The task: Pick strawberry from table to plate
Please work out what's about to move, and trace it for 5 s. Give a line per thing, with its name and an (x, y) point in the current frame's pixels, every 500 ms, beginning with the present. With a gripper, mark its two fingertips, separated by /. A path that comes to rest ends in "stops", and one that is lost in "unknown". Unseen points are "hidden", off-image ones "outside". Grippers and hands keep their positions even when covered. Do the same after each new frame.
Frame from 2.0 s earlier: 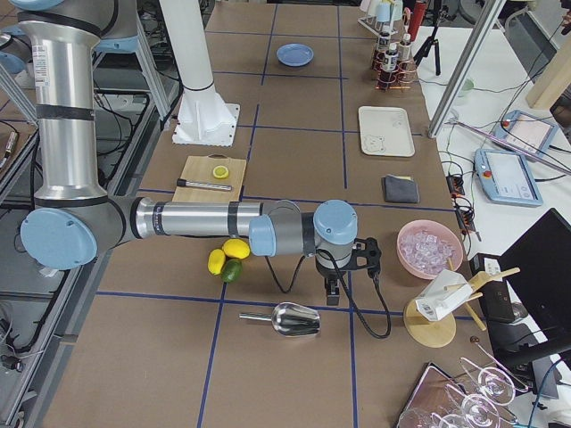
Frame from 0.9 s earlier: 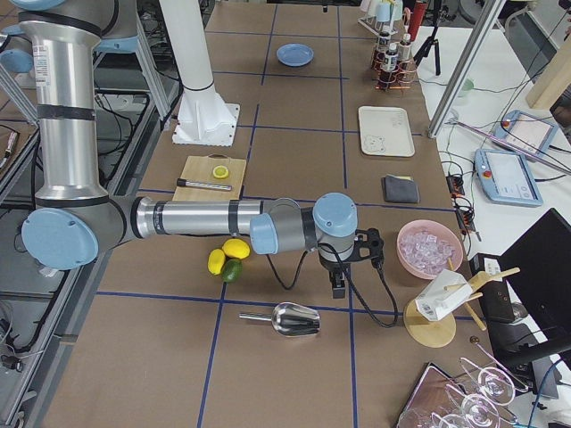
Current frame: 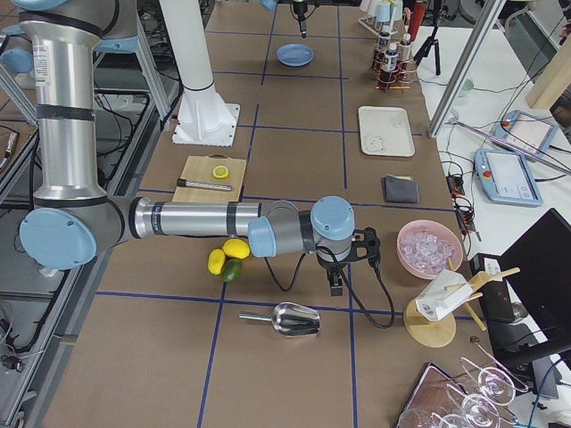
blue plate: (294, 54) (294, 54) (294, 54) (297, 55) (304, 53) (315, 49) (323, 62) (328, 80) (320, 96) (311, 112) (304, 125)
robot's left gripper: (301, 33)/(303, 39) (299, 39)/(300, 46) (297, 43)/(297, 49) (297, 47)/(297, 48) (295, 44)/(295, 45) (311, 41)/(311, 41) (323, 52)/(323, 52) (320, 73)/(320, 73) (307, 92)/(308, 92) (298, 109)/(298, 110) (301, 100)/(304, 104)
robot's right gripper: (331, 256)/(335, 288) (332, 253)/(335, 284) (333, 250)/(335, 281) (333, 249)/(335, 280) (334, 247)/(336, 277) (335, 230)/(338, 258) (329, 204)/(329, 229) (312, 208)/(311, 231) (301, 217)/(300, 239) stops

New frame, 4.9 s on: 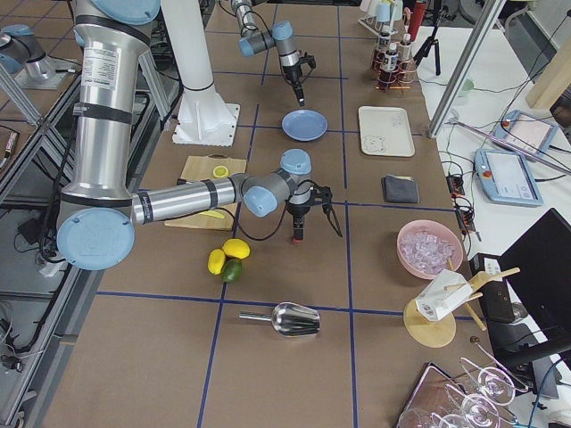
small red strawberry: (296, 238) (296, 238) (296, 238) (296, 238) (296, 238) (296, 238) (296, 238) (304, 207) (312, 175) (306, 134) (310, 124)
robot's left gripper: (299, 103)/(301, 107) (312, 83)/(315, 89) (317, 74)/(320, 80) (318, 70)/(321, 76) (319, 69)/(322, 75) (319, 68)/(322, 75) (319, 68)/(322, 74) (327, 59)/(330, 66) (343, 37)/(343, 46) (348, 16)/(346, 27) (343, 4)/(339, 15)
robot's right gripper: (299, 217)/(299, 239) (298, 221)/(298, 242) (300, 221)/(302, 242) (300, 224)/(301, 244) (298, 225)/(299, 245) (296, 228)/(297, 245) (297, 232)/(297, 242) (300, 216)/(300, 223) (311, 172)/(312, 179) (306, 130)/(306, 136) (308, 116)/(309, 121)

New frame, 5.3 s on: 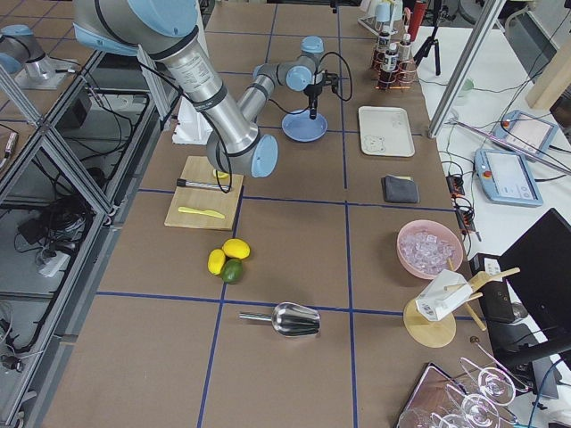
small red strawberry: (312, 117) (309, 121) (307, 124) (306, 125) (305, 126) (305, 126) (305, 126) hidden hidden (305, 126) (305, 126)
robot's left gripper: (338, 3)/(334, 14) (336, 2)/(331, 12) (336, 1)/(332, 11) (337, 1)/(333, 11) (337, 1)/(333, 11) outside/(331, 9) outside/(330, 4) outside/(331, 3) outside/(328, 1) outside outside
robot's right gripper: (312, 114)/(313, 119) (310, 118)/(310, 123) (306, 123)/(306, 127) (305, 121)/(305, 129) (309, 109)/(309, 122) (324, 118)/(326, 133) (341, 150)/(347, 170) (334, 215)/(343, 241) (326, 254)/(332, 285) (314, 266)/(318, 299) (309, 268)/(313, 300)

